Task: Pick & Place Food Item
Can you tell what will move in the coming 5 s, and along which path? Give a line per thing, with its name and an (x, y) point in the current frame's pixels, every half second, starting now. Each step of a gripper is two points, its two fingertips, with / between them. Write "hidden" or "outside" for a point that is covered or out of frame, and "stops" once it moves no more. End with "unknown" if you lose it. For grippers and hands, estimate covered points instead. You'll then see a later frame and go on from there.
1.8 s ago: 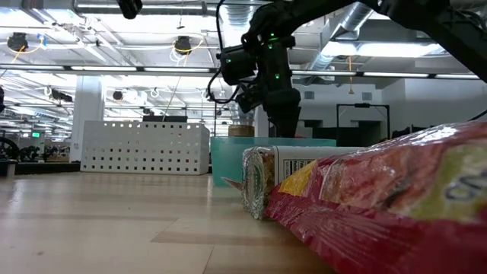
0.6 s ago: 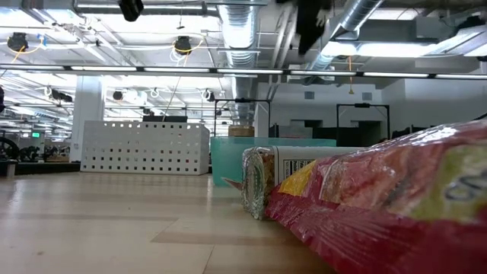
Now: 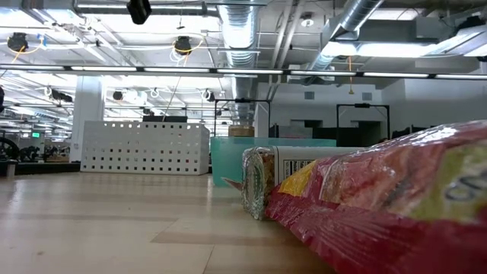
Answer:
rounded orange food item: hidden hidden hidden hidden hidden hidden hidden (441, 128) (417, 5) hidden hidden
robot's right gripper: outside (399, 61)/(408, 77) (406, 121)/(386, 137) (402, 165)/(371, 162) (413, 206)/(377, 196) (403, 198)/(386, 193) (409, 194)/(406, 194) (413, 125)/(412, 125) outside/(372, 1) outside outside

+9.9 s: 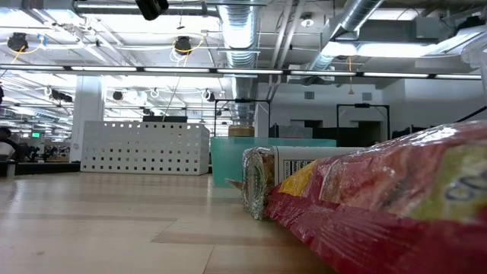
robot's right gripper: outside outside outside outside outside (329, 36)/(332, 44) (333, 65)/(335, 75) (350, 31)/(325, 70) (379, 92)/(341, 119) (387, 151)/(344, 157) (395, 186)/(345, 183)

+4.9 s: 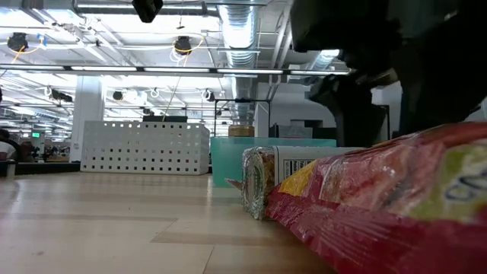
glass spice jar with white label: (312, 183) (313, 182) (326, 179) (326, 179) (323, 179) (319, 132) (297, 45) (260, 18) (252, 13) (247, 13) (243, 16)
robot's left gripper: outside outside outside outside outside outside outside (229, 1)/outside (229, 4)/outside (230, 14)/outside (230, 17)/outside
robot's right gripper: (399, 181)/(349, 179) (383, 183)/(351, 182) (351, 121)/(349, 121) (356, 112)/(322, 127) (373, 205)/(328, 195) (356, 175)/(328, 173) (301, 56)/(291, 70) (260, 17)/(258, 32) (255, 19)/(253, 33) (253, 18)/(251, 32) (240, 9)/(245, 30)

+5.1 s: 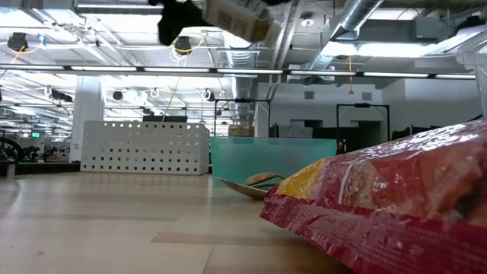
glass spice jar with white label: (242, 17) hidden hidden hidden hidden hidden hidden (257, 33) (252, 94) (254, 130) (259, 143)
robot's left gripper: (226, 19)/outside outside outside outside outside outside outside outside outside outside outside
robot's right gripper: outside/(246, 17) outside outside outside outside outside outside (263, 17)/(267, 32) (255, 96)/(259, 100) (248, 115)/(252, 118) (256, 131)/(260, 133)

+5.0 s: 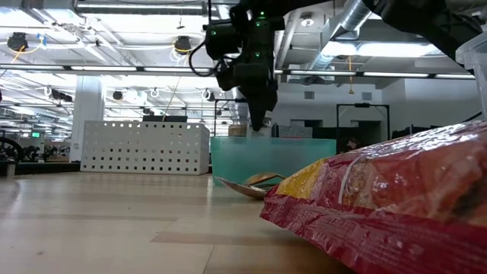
glass spice jar with white label: (259, 143) (259, 151) stops
robot's right gripper: (256, 131)/(260, 133) (255, 139)/(258, 140) (258, 139)/(260, 140) (258, 139)/(259, 140) (258, 140)/(261, 139) (266, 100)/(273, 104) (271, 1)/(281, 26) outside outside/(322, 4) outside outside

